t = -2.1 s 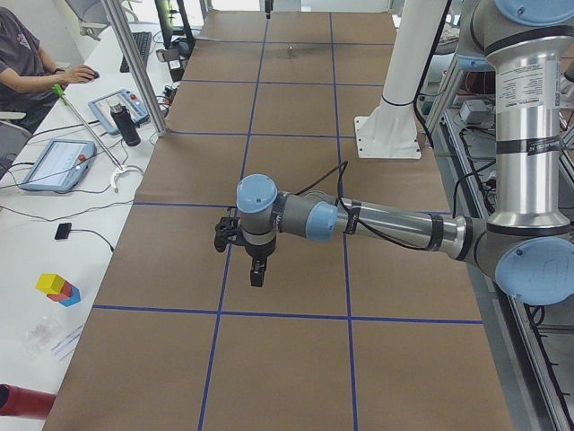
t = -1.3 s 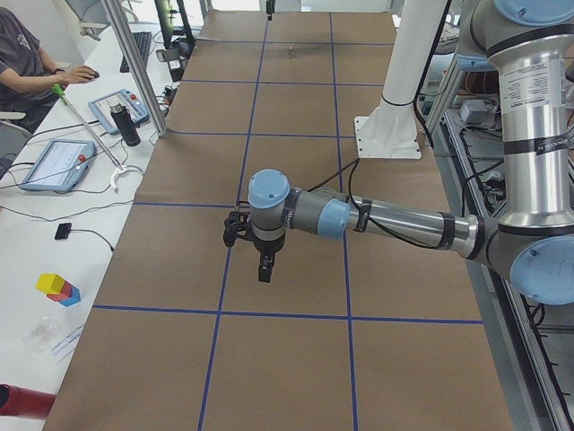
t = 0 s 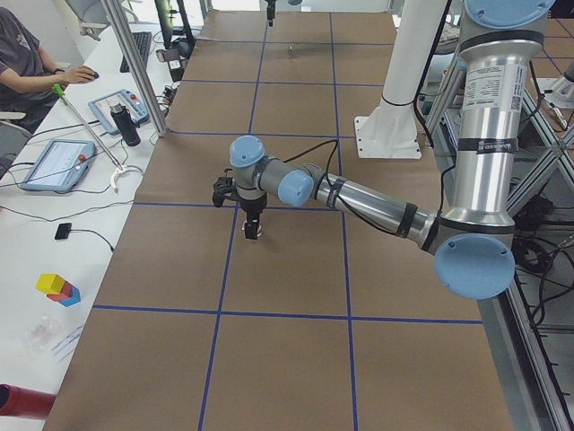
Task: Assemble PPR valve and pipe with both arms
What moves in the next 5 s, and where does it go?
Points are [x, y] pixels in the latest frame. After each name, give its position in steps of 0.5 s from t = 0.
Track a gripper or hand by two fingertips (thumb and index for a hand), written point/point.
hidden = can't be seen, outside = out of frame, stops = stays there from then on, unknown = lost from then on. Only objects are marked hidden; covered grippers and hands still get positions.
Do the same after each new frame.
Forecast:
white PPR valve with brass body: [255, 226] [255, 226] [255, 226] [255, 223] [257, 219] [257, 209] [255, 174] [254, 145] [255, 130] [256, 125] [257, 126]
robot's left gripper: [254, 239]/[259, 215] [250, 226]/[256, 206] [249, 230]/[255, 210] [246, 228]/[252, 210] [251, 225]/[254, 217] [254, 207]/[255, 200] [253, 160]/[253, 153] [252, 130]/[253, 125] [254, 120]/[254, 115] stops

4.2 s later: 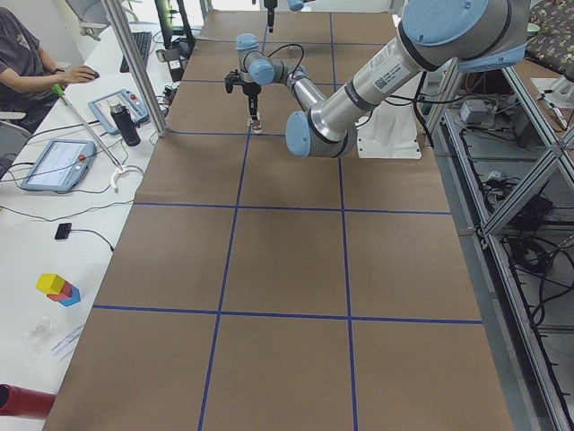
robot's left gripper: [255, 120]/[255, 115] [255, 121]/[256, 116] [256, 122]/[256, 117] [257, 123]/[257, 118] [256, 122]/[257, 109] [266, 132]/[267, 116] [269, 168]/[274, 150] [270, 179]/[275, 159] stops
robot's right gripper: [271, 32]/[272, 25] [271, 32]/[272, 25] [271, 32]/[272, 25] [271, 32]/[272, 25] [272, 32]/[272, 25] [276, 32]/[276, 25] [286, 43]/[285, 36] [291, 48]/[290, 41] [289, 51]/[288, 44] stops

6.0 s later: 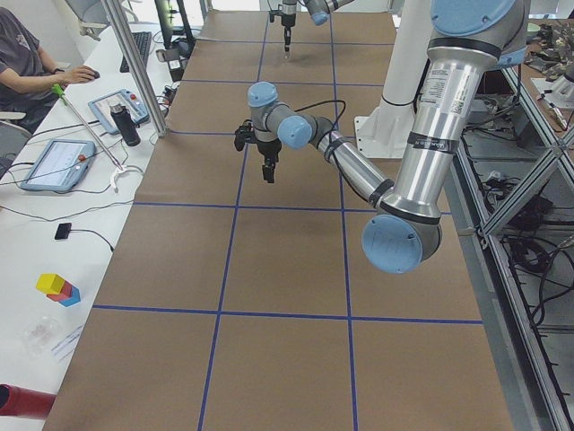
short pipe fitting: [287, 54] [265, 60] [254, 74] [250, 93] hidden hidden hidden hidden hidden hidden hidden
robot's left gripper: [271, 183]/[276, 163] [270, 195]/[277, 175] [265, 210]/[274, 190] stops
robot's right gripper: [285, 51]/[285, 49] [261, 56]/[262, 54] [249, 79]/[252, 77] [248, 97]/[250, 94] [255, 107]/[257, 104] stops

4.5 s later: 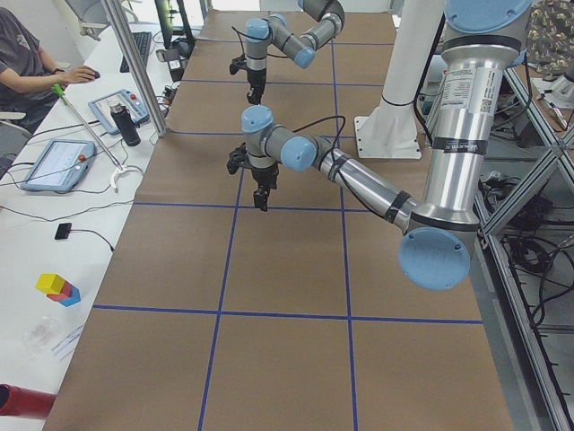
person's hand: [89, 72]/[99, 75] [83, 70]/[90, 72] [77, 69]/[82, 69] [66, 87]/[70, 89] [59, 99]/[63, 102] [59, 99]/[63, 102] [59, 88]/[63, 92] [45, 56]/[49, 58] [3, 20]/[1, 13] [5, 24]/[2, 15] [6, 26]/[2, 17]
robot's left gripper: [264, 210]/[273, 190] [264, 210]/[273, 190] [264, 209]/[273, 189] [264, 209]/[273, 189] [265, 210]/[274, 190] [265, 210]/[274, 190] [265, 210]/[274, 190] [265, 209]/[274, 189] [264, 220]/[274, 199] [258, 240]/[271, 217] [253, 261]/[266, 235]
robot's right gripper: [255, 110]/[258, 106] [255, 110]/[257, 107] [254, 111]/[257, 107] [255, 112]/[257, 109] [254, 114]/[256, 110] [251, 115]/[257, 107] [250, 114]/[257, 103] [255, 89]/[262, 80] [264, 59]/[267, 50] [272, 32]/[272, 24] [276, 20]/[276, 14]

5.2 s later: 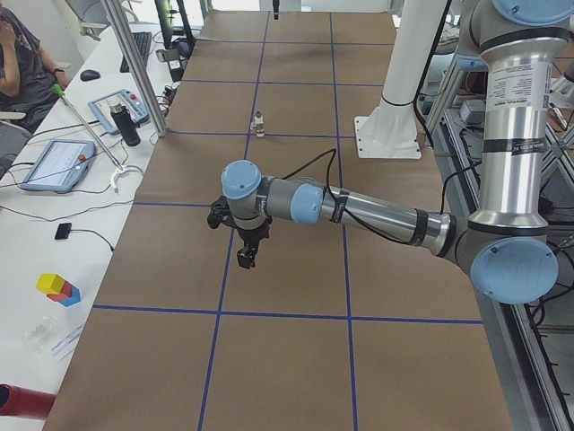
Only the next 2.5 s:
person's hand: [6, 27]/[2, 18] [29, 59]/[28, 56] [52, 92]/[54, 95] [57, 100]/[61, 104] stops
robot's left gripper: [252, 265]/[265, 238] [249, 264]/[262, 238] [249, 264]/[262, 238] [244, 273]/[258, 246] [242, 288]/[254, 258] [241, 287]/[253, 258]

